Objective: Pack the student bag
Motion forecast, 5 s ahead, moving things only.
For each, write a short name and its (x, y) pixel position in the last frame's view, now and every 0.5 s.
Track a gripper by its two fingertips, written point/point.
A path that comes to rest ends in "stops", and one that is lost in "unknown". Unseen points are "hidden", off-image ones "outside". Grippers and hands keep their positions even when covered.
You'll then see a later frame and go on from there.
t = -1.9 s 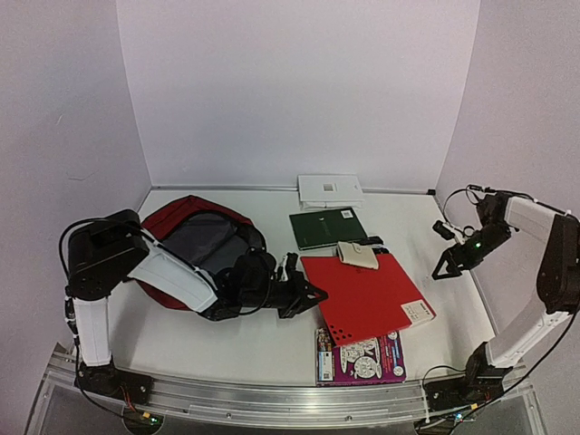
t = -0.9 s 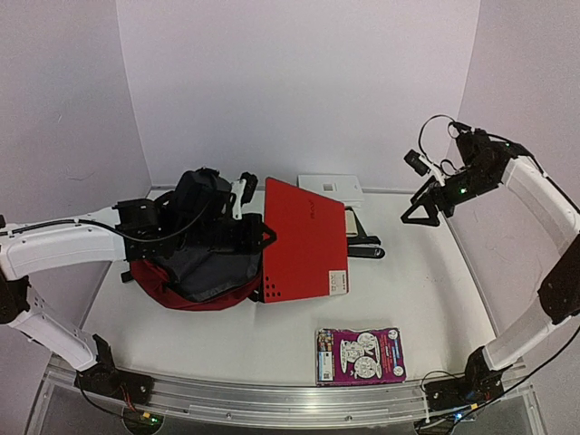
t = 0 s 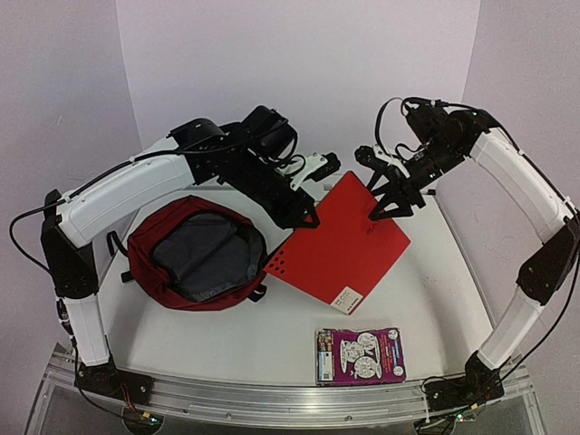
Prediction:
red folder: (337, 244) (326, 246) (330, 201) (333, 138) (339, 93) (336, 113) (315, 132) (310, 193) (326, 203) (333, 206) (345, 210)
robot's left gripper: (317, 225)/(317, 226) (303, 227)/(303, 228) (262, 173)/(295, 191) (228, 153)/(259, 145) (254, 160)/(272, 137) (296, 150)/(302, 141) (269, 144)/(269, 144) (259, 193)/(259, 193) (268, 199)/(268, 198) (265, 203)/(269, 197) (185, 180)/(217, 166)
robot's right gripper: (370, 216)/(364, 196) (354, 214)/(350, 203) (350, 191)/(350, 191) (365, 117)/(365, 117) (389, 78)/(389, 78) (383, 99)/(383, 99) (410, 113)/(413, 134) (396, 192)/(397, 191) (396, 200)/(391, 207) (393, 192)/(393, 192) (397, 198)/(397, 198)

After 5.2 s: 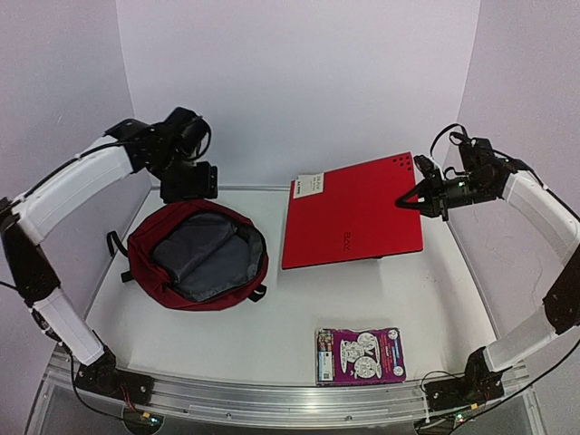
red folder: (353, 212) (353, 211) (352, 216) (346, 218) (312, 218) (286, 233) (281, 241) (274, 245) (255, 243) (242, 256) (235, 265)
red backpack: (198, 253) (198, 253) (198, 253) (203, 252) (217, 253) (225, 252) (222, 253) (225, 252) (235, 254) (235, 263) (233, 268)
robot's left gripper: (187, 197)/(216, 193) (199, 241)/(218, 249) (192, 256)/(209, 265) (204, 250)/(204, 250) (213, 237)/(213, 237) (220, 223)/(220, 223) (219, 222)/(219, 222) (229, 221)/(229, 221) (247, 213)/(247, 213) (250, 226)/(250, 226) (239, 238)/(239, 238)
robot's right gripper: (397, 204)/(397, 204) (397, 206)/(397, 206) (396, 212)/(396, 212) (389, 215)/(389, 215) (352, 211)/(352, 211) (321, 233)/(321, 233) (313, 241)/(313, 241) (306, 244)/(306, 244) (276, 239)/(276, 239) (260, 262)/(260, 262) (247, 260)/(261, 278)

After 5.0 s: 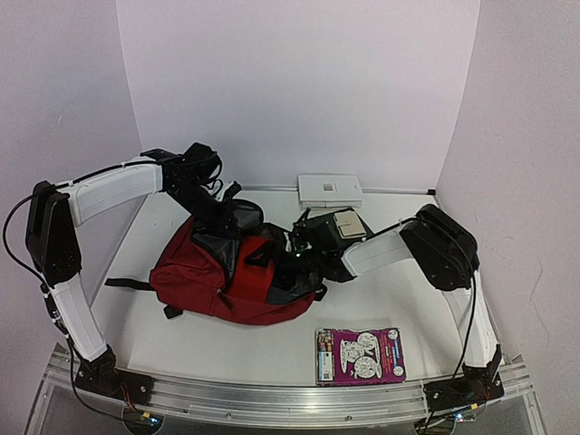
purple paperback book: (360, 356) (360, 356) (360, 356) (360, 356) (360, 356) (360, 356) (365, 343) (374, 322) (379, 295) (382, 281) (383, 284)
robot's left gripper: (239, 238)/(239, 238) (233, 237)/(237, 237) (234, 247)/(244, 247) (224, 233)/(247, 234) (275, 247)/(298, 252) (290, 289)/(311, 297) (284, 283)/(306, 292) (275, 271)/(297, 278) (299, 247)/(320, 251) (326, 249)/(346, 253) (352, 251)/(366, 265)
robot's right gripper: (247, 260)/(261, 278) (271, 237)/(296, 249) (333, 235)/(356, 232) (376, 295)/(387, 275) (380, 279)/(390, 262) (397, 336)/(394, 317) (385, 339)/(385, 329) (400, 309)/(400, 309) (410, 275)/(410, 275) (415, 253)/(415, 253) (406, 257)/(406, 257)

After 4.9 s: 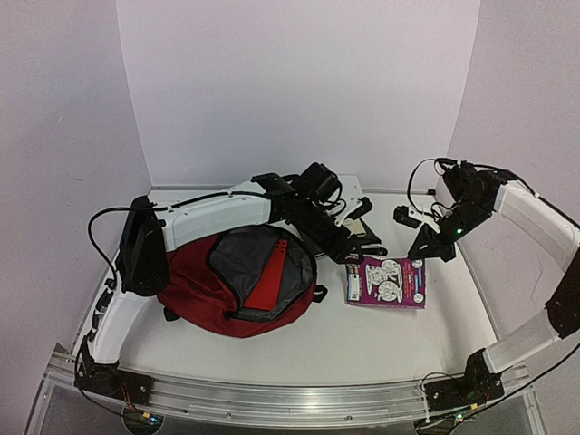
purple paperback book: (385, 282) (378, 290) (372, 278) (363, 258) (360, 245) (358, 249) (356, 251) (365, 229) (380, 190) (360, 190) (341, 193)
robot's left gripper: (346, 250)/(361, 261) (360, 258)/(370, 270) (366, 275)/(366, 275) (348, 243)/(349, 243) (357, 229)/(358, 229) (353, 238)/(353, 238) (346, 242)/(349, 241) (298, 200)/(327, 190) (288, 189)/(314, 162) (309, 186)/(326, 150) (313, 184)/(327, 147)
robot's right gripper: (409, 256)/(409, 256) (398, 252)/(398, 252) (394, 246)/(396, 230) (409, 226)/(426, 234) (390, 241)/(402, 260) (369, 247)/(378, 262) (368, 256)/(369, 259) (380, 200)/(382, 201) (398, 193)/(401, 188) (374, 195)/(377, 189) (358, 197)/(361, 190)

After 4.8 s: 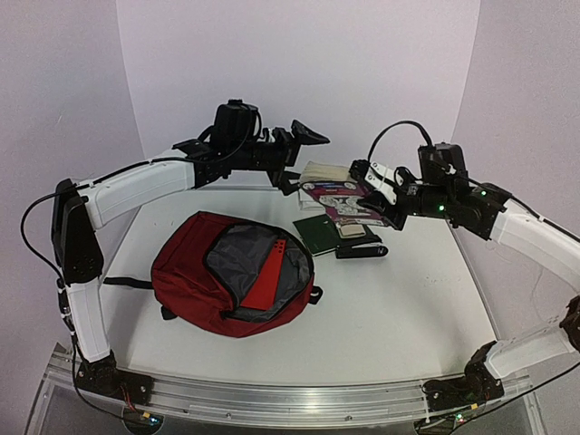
purple paperback book: (343, 194) (336, 192) (333, 183) (329, 180) (327, 179) (323, 161) (318, 137) (322, 128) (327, 134) (332, 150) (338, 176)
robot's left gripper: (314, 180)/(327, 142) (283, 194)/(308, 165) (290, 198)/(304, 158) (310, 195)/(319, 152) (311, 181)/(315, 158) (300, 170)/(302, 163) (296, 138)/(297, 131) (302, 128)/(303, 122) (309, 133)/(310, 126) (235, 193)/(260, 172) (235, 251)/(261, 250)
robot's right gripper: (360, 199)/(363, 192) (361, 199)/(363, 191) (356, 188)/(358, 180) (345, 189)/(347, 181) (339, 187)/(342, 180) (345, 190)/(370, 150) (357, 114)/(377, 127) (339, 123)/(342, 153) (335, 131)/(335, 140) (348, 163)/(350, 171) (353, 198)/(356, 205)

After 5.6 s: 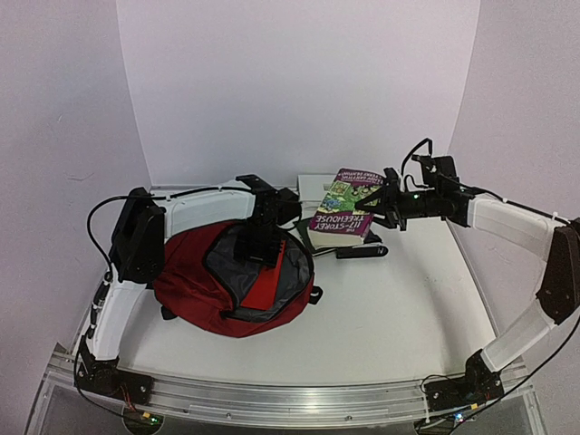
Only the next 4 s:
red folder: (240, 272) (241, 272) (245, 270) (253, 267) (255, 268) (256, 268) (256, 269) (256, 270) (258, 276)
purple paperback book: (346, 208) (345, 217) (330, 228) (286, 257) (261, 263) (255, 268) hidden hidden hidden
red backpack: (232, 275) (232, 274) (236, 271) (244, 268) (246, 268) (247, 268) (247, 269) (247, 271) (249, 278)
robot's left gripper: (245, 265)/(266, 270) (250, 274)/(252, 275) (251, 240)/(251, 240) (255, 228)/(255, 228) (259, 224)/(259, 224) (259, 222)/(259, 222) (261, 223)/(262, 223) (257, 230)/(257, 230) (240, 243)/(253, 240)
robot's right gripper: (357, 207)/(360, 213) (357, 213)/(361, 220) (341, 225)/(345, 231) (295, 257)/(299, 263) (252, 260)/(259, 272) (269, 264)/(282, 278) (251, 261)/(255, 265) (241, 266)/(249, 277) (296, 201)/(310, 215)

